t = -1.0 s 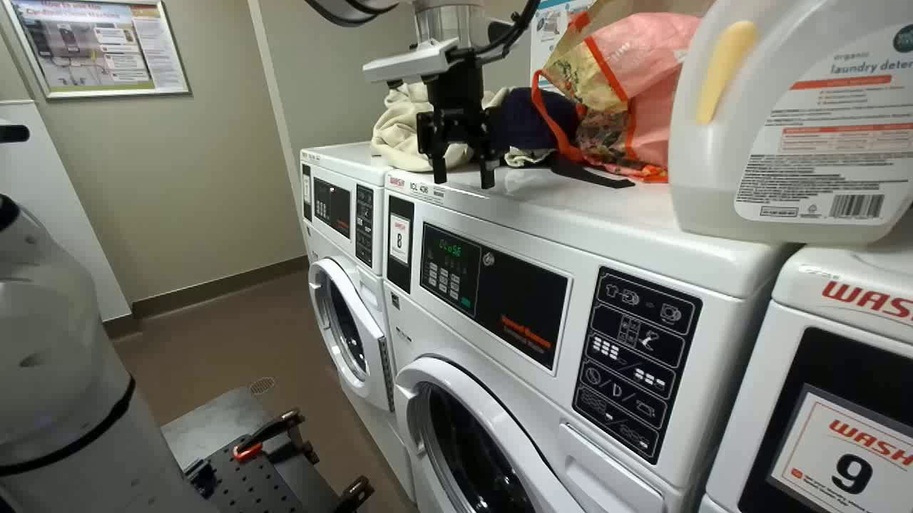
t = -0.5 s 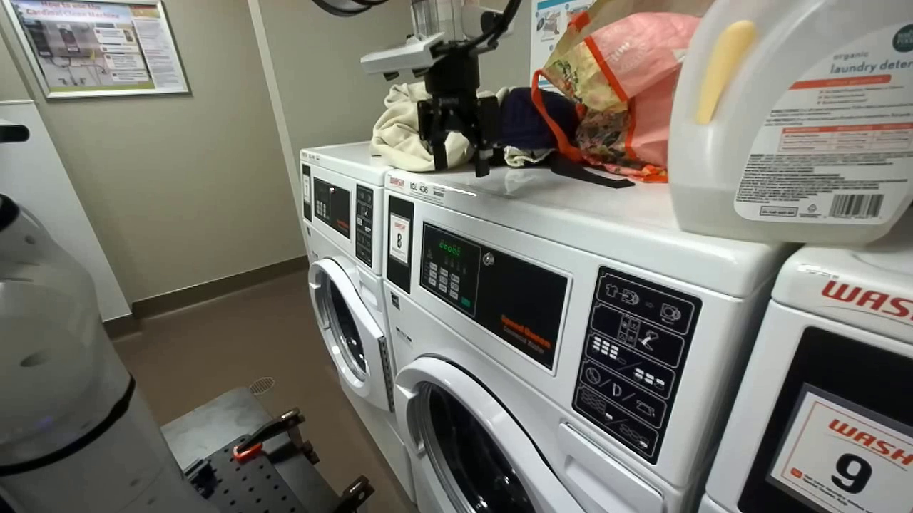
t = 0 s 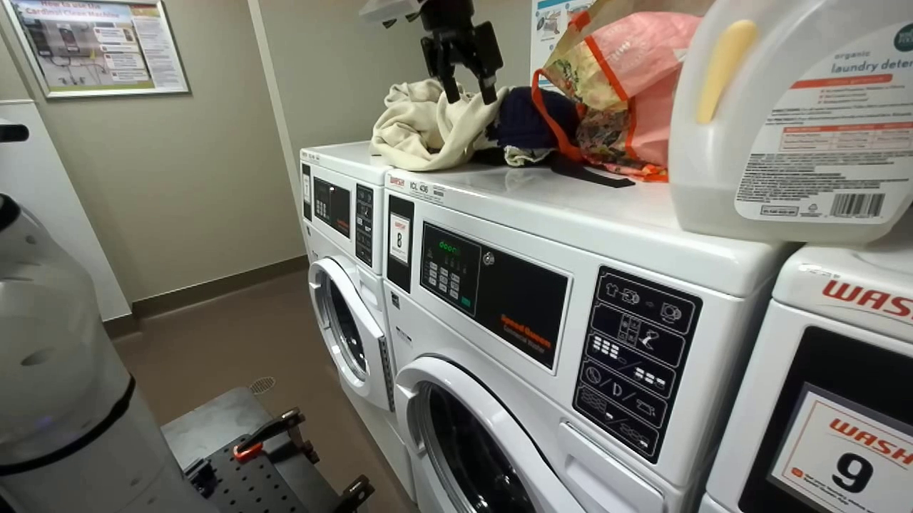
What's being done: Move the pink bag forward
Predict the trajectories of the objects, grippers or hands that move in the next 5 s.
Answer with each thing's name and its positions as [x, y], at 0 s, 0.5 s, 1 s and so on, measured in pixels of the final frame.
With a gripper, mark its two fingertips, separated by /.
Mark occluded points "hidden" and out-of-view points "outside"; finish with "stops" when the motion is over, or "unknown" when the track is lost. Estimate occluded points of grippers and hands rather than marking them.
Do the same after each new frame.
pink floral tote bag: [632, 95] [632, 95] [632, 95] [632, 95] [634, 103] [634, 105] [633, 100] [631, 96] [628, 93] [625, 91] [617, 83]
gripper: [491, 103]/[457, 102] [524, 52]/[486, 62] [547, 36]/[506, 53] [575, 41]/[531, 63] [598, 66]/[553, 88] [598, 73]/[552, 95] [597, 71]/[549, 94] [599, 86]/[559, 105] [584, 92]/[572, 98] [547, 85]/[547, 85] [522, 82]/[522, 82]

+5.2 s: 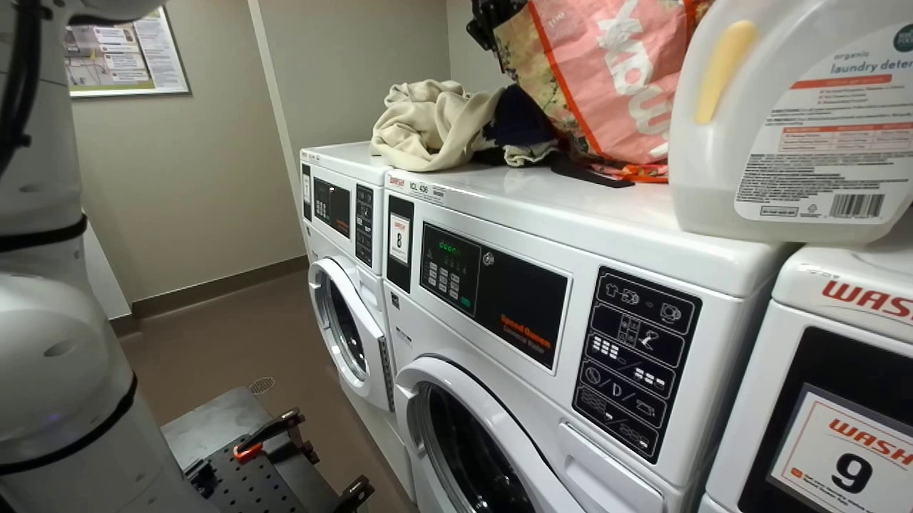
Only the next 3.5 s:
pink floral tote bag: [612, 78] [595, 74] [583, 71] [572, 71] [568, 76] stops
gripper: [508, 71]/[507, 71] [477, 53]/[477, 53] [459, 53]/[459, 53] [436, 33]/[436, 34] [432, 29]/[423, 30] [457, 22]/[431, 27] outside outside

